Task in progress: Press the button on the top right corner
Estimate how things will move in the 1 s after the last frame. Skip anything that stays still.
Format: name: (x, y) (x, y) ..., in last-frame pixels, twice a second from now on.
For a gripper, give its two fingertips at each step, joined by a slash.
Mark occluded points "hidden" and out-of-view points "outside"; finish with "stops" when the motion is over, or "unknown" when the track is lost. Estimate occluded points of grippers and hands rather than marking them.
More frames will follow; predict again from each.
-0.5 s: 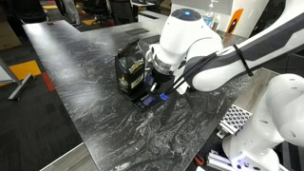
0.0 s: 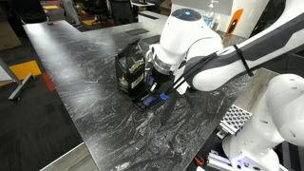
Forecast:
gripper: (153, 92)/(153, 92) (155, 89)/(151, 94) (158, 85)/(149, 97)

